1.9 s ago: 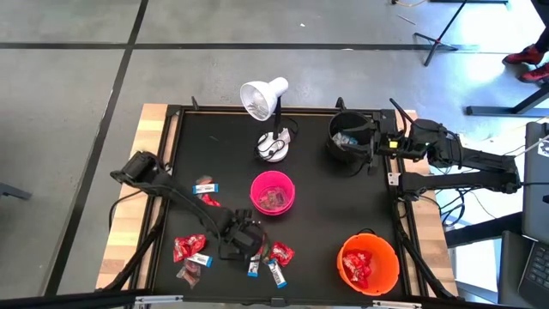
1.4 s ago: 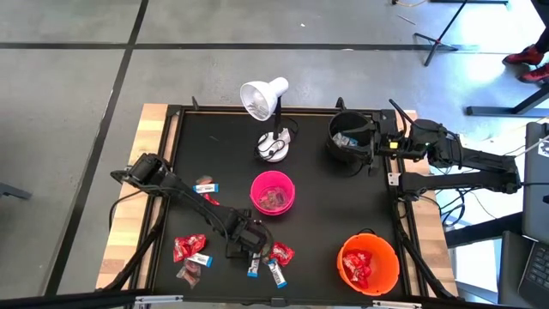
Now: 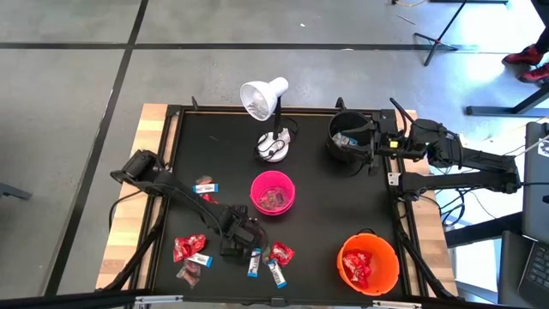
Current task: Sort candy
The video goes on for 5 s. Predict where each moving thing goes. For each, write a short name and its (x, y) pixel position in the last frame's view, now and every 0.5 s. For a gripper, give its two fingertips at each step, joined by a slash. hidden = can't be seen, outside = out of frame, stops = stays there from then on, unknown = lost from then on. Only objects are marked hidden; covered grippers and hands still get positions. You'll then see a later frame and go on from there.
red candy packet: hidden hidden hidden hidden (272, 167) (283, 163) (290, 166) (294, 168) (320, 183) (348, 208) (367, 230)
left gripper: (258, 239)/(250, 250) (257, 243)/(253, 248) (260, 220)/(259, 224) (263, 197)/(266, 201) (269, 170)/(274, 173) (278, 164)/(281, 168) (279, 166)/(284, 170) (269, 169)/(282, 177) (264, 172)/(274, 186) (264, 173)/(270, 190) (266, 178)/(272, 195)
right gripper: (341, 131)/(341, 147) (341, 131)/(341, 147) (327, 140)/(328, 155) (312, 148)/(315, 163) (295, 159)/(298, 173) (287, 155)/(288, 169) (287, 161)/(289, 172) (291, 165)/(292, 172) (319, 180)/(321, 184) (348, 204)/(352, 207) (365, 227)/(369, 230)

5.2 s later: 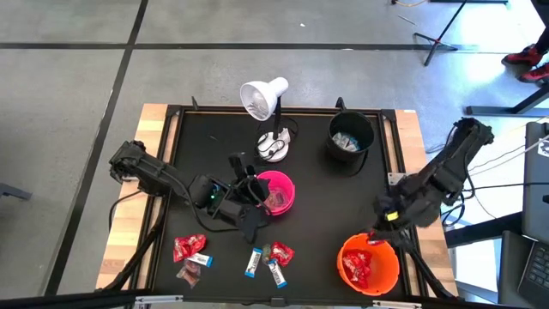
red candy packet: (375, 238) (375, 245) (374, 246) (374, 246) (362, 252) stops
left gripper: (268, 182)/(273, 199) (268, 182)/(273, 199) (268, 182)/(273, 199) (268, 182)/(273, 199) (268, 182)/(273, 199) (267, 191)/(268, 208) (258, 222)/(257, 239) (266, 249)/(260, 265) (277, 250)/(270, 265) (283, 247)/(276, 261) (282, 248)/(277, 259)
right gripper: (371, 235)/(376, 238) (374, 243)/(378, 245) (373, 244)/(377, 246) (373, 244)/(377, 246) (365, 240)/(377, 251) (363, 240)/(376, 251) (345, 223)/(351, 238) (339, 204)/(340, 219) (327, 208)/(329, 223) (317, 214)/(322, 229) (317, 213)/(322, 229)

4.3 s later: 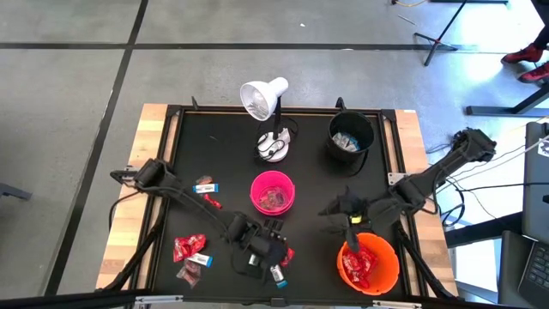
red candy packet: (281, 253) (283, 253) (284, 254) (285, 254) (288, 235) (290, 215) (287, 195) (289, 196) (293, 197) (317, 209) (353, 224)
left gripper: (284, 246)/(276, 262) (283, 248)/(277, 260) (282, 249)/(277, 258) (280, 251)/(278, 256) (282, 231)/(281, 236) (283, 211)/(283, 216) (280, 191)/(282, 196) (281, 193)/(283, 197) (273, 196)/(276, 205) (240, 194)/(245, 207) (232, 185)/(238, 198)
right gripper: (317, 214)/(322, 229) (317, 213)/(322, 229) (317, 213)/(322, 229) (317, 212)/(322, 228) (313, 207)/(315, 224) (307, 200)/(306, 217) (293, 183)/(289, 197) (289, 190)/(288, 198) (291, 194)/(291, 198) (317, 206)/(318, 211) (352, 222)/(354, 226)

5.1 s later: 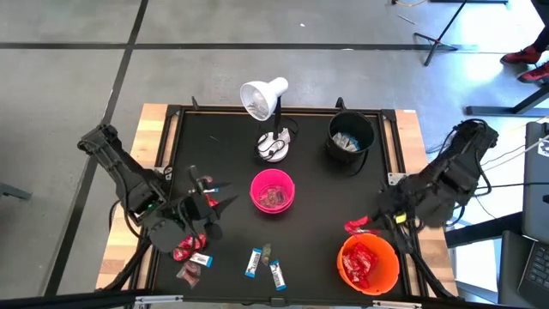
red candy packet: (360, 227) (364, 242) (367, 256) (367, 257) (366, 261) (365, 263) stops
left gripper: (232, 183)/(238, 196) (231, 180)/(237, 194) (231, 178)/(235, 193) (238, 188)/(240, 203) (226, 178)/(226, 193) (220, 171)/(220, 186) (220, 171)/(220, 186) (220, 173)/(220, 187) (237, 193)/(237, 208) (252, 221)/(249, 235) (260, 241)/(252, 253)
right gripper: (359, 225)/(361, 229) (364, 238)/(366, 242) (368, 251)/(370, 256) (368, 252)/(371, 257) (364, 250)/(370, 263) (362, 251)/(369, 266) (359, 255)/(366, 269) (359, 255)/(366, 269) (342, 243)/(338, 259) (322, 217)/(321, 234) (306, 216)/(306, 233)

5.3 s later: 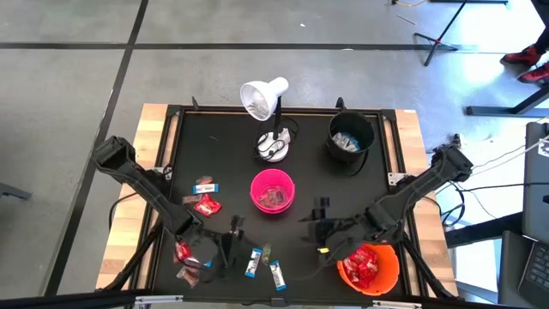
brownish candy in clear wrapper: (266, 253) (266, 253) (266, 253) (266, 247) (266, 219) (274, 190) (275, 195) stops
left gripper: (261, 246)/(252, 258) (266, 247)/(257, 258) (269, 248)/(261, 257) (266, 244)/(263, 249) (265, 218)/(263, 222) (273, 189)/(272, 193) (276, 185)/(274, 199) (271, 191)/(268, 205) (250, 245)/(242, 257) (256, 251)/(245, 262) (259, 250)/(246, 257)
right gripper: (298, 221)/(299, 238) (299, 221)/(300, 238) (299, 221)/(300, 238) (299, 221)/(300, 238) (298, 225)/(300, 241) (299, 227)/(302, 244) (302, 231)/(305, 248) stops

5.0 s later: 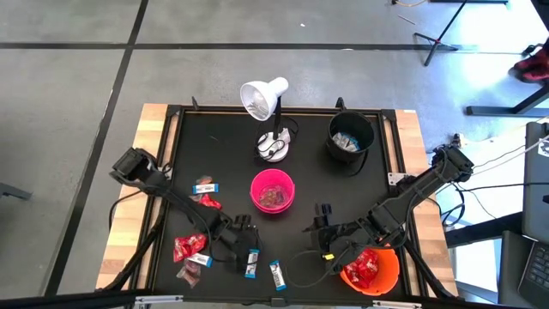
blue and white candy bar: (252, 264) (252, 264) (256, 264) (259, 264) (259, 265) (259, 265) (261, 260) (260, 257) (258, 252) (256, 244) (263, 239)
left gripper: (259, 250)/(246, 257) (257, 251)/(246, 257) (260, 251)/(250, 256) (262, 251)/(253, 256) (264, 254)/(254, 259) (266, 257)/(254, 261) (265, 254)/(258, 256) (264, 250)/(258, 252) (261, 245)/(256, 248) (258, 237)/(255, 241) (265, 230)/(262, 234)
right gripper: (302, 231)/(305, 248) (302, 231)/(305, 248) (302, 231)/(305, 248) (302, 231)/(305, 248) (302, 230)/(305, 248) (302, 230)/(305, 247) (302, 230)/(305, 247) (302, 230)/(305, 247) (301, 227)/(304, 244) (300, 221)/(301, 239) (288, 218)/(285, 236)

